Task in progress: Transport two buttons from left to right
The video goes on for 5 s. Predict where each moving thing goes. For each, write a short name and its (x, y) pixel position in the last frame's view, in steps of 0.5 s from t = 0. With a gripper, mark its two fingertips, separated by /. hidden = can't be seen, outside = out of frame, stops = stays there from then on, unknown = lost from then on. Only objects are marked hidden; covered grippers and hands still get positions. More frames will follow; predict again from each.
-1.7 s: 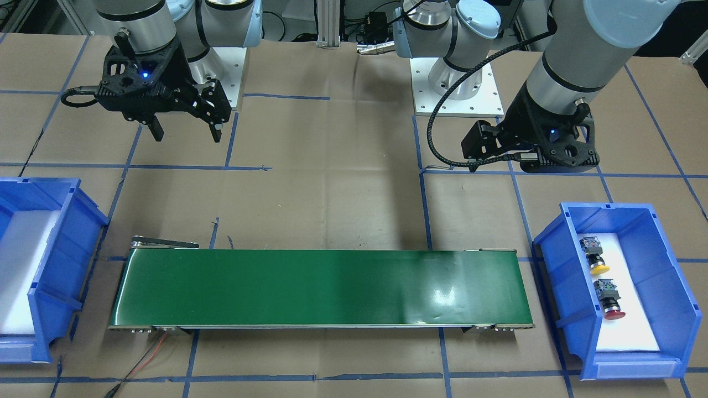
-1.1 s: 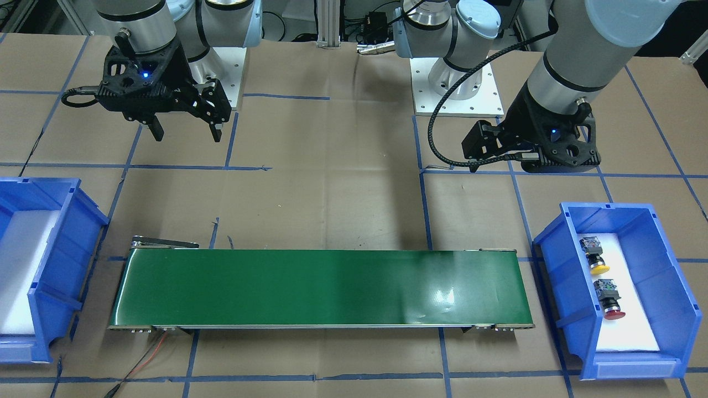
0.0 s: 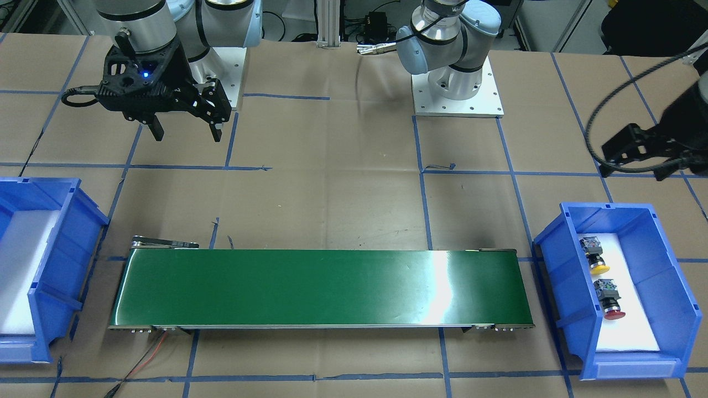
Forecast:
yellow push button: (594, 255) (594, 255) (594, 255) (594, 255) (594, 255) (594, 255) (596, 255) (598, 254) (616, 250) (625, 246) (604, 245)
robot's left gripper: (651, 177)/(601, 174) (691, 204)/(643, 202) (682, 233)/(637, 231) (650, 245)/(609, 243) (629, 250)/(590, 249) (621, 253)/(583, 252) (616, 259)/(580, 258) (607, 260)/(582, 259) (615, 262)/(598, 261) (652, 249)/(634, 248) (650, 245)/(630, 243)

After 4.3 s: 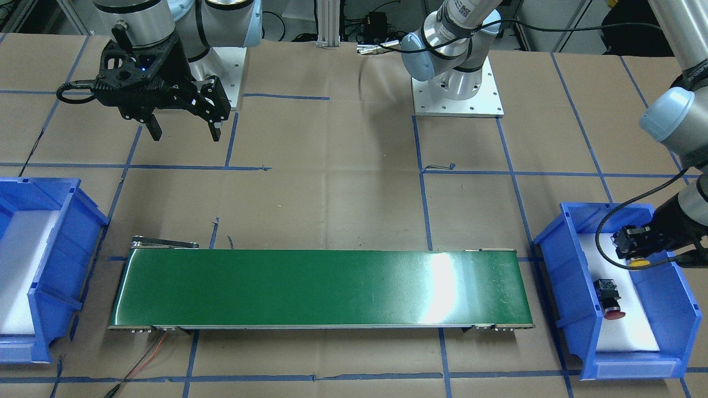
yellow push button: (634, 247) (613, 246) (592, 245) (541, 254) (478, 269) (475, 273) (465, 274) (453, 275) (441, 275) (429, 275) (417, 275)
robot's left gripper: (636, 256)/(618, 256) (663, 243)/(643, 242) (615, 249)/(594, 246) (528, 258)/(508, 257) (485, 270)/(467, 270) (481, 277)/(463, 276) (496, 280)/(459, 279) (525, 269)/(477, 268) (560, 255)/(508, 254) (635, 255)/(585, 256) (678, 259)/(632, 258)

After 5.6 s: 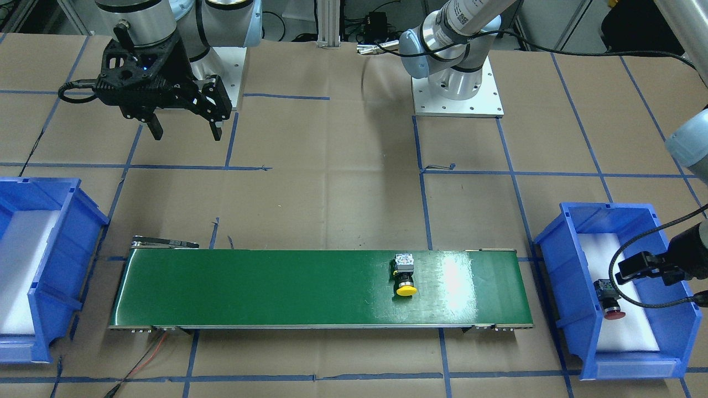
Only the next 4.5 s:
yellow push button: (404, 275) (391, 275) (379, 275) (368, 275) (356, 275) (345, 275) (334, 275) (321, 275) (310, 275) (298, 275)
red push button: (608, 298) (608, 298) (619, 296) (631, 293) (644, 291) (635, 275) (605, 267) (530, 275) (512, 279) (494, 284)
robot's left gripper: (662, 281)/(619, 280) (633, 292)/(593, 291) (623, 294)/(587, 293) (619, 298)/(600, 298) (647, 288)/(627, 288) (665, 258)/(644, 257) (612, 261)/(592, 262) (529, 265)/(509, 268) (502, 275)/(484, 278) (497, 277)/(479, 280)

